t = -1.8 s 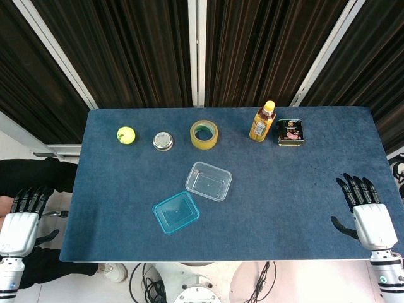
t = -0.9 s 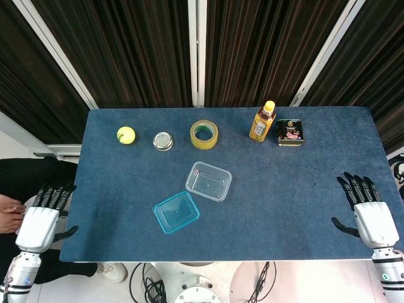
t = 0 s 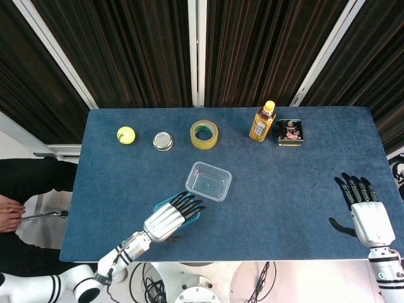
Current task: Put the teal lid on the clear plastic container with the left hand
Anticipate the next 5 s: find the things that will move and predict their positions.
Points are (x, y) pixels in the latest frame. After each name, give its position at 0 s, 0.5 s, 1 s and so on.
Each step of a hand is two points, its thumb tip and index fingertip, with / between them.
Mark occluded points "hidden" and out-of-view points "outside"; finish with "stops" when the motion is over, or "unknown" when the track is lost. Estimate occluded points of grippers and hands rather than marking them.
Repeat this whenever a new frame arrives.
teal lid: (176, 213) (176, 213) (172, 200) (169, 190) (167, 188) (167, 188) (167, 188) (167, 188) (168, 182) (187, 179) (212, 182)
left robot hand: (180, 238)/(205, 207) (184, 237)/(208, 206) (173, 222)/(192, 187) (165, 209)/(179, 172) (165, 208)/(179, 172) (164, 206)/(177, 171) (164, 205)/(176, 171) (163, 204)/(176, 170) (161, 199)/(177, 165) (176, 194)/(199, 162) (199, 195)/(228, 167)
right robot hand: (330, 218)/(335, 177) (330, 218)/(336, 178) (332, 219)/(338, 178) (333, 219)/(340, 179) (333, 220)/(340, 179) (335, 220)/(342, 180) (336, 221)/(345, 181) stops

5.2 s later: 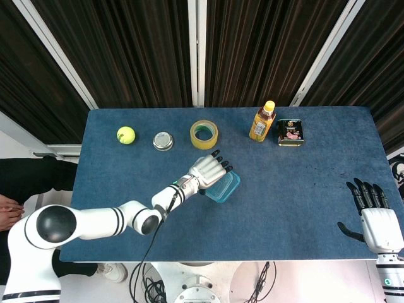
left robot hand: (204, 194)/(232, 168) (200, 192)/(229, 167) (196, 189)/(227, 166) (197, 189)/(228, 167) (198, 189)/(227, 165) (199, 189)/(227, 164) (199, 191)/(227, 164) (201, 191)/(228, 164) (200, 193)/(228, 164) (195, 196)/(223, 167) (191, 200)/(219, 173)

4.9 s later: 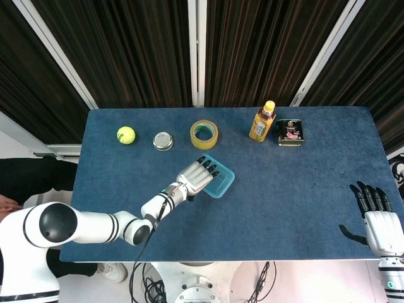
left robot hand: (191, 200)/(219, 172) (190, 202)/(217, 174) (187, 201)/(213, 172) (175, 206)/(201, 176) (172, 208)/(198, 178) (172, 210)/(198, 180) (180, 215)/(209, 188) (189, 219)/(220, 194) (192, 219)/(222, 195) (192, 219)/(222, 196) (189, 211)/(214, 184)

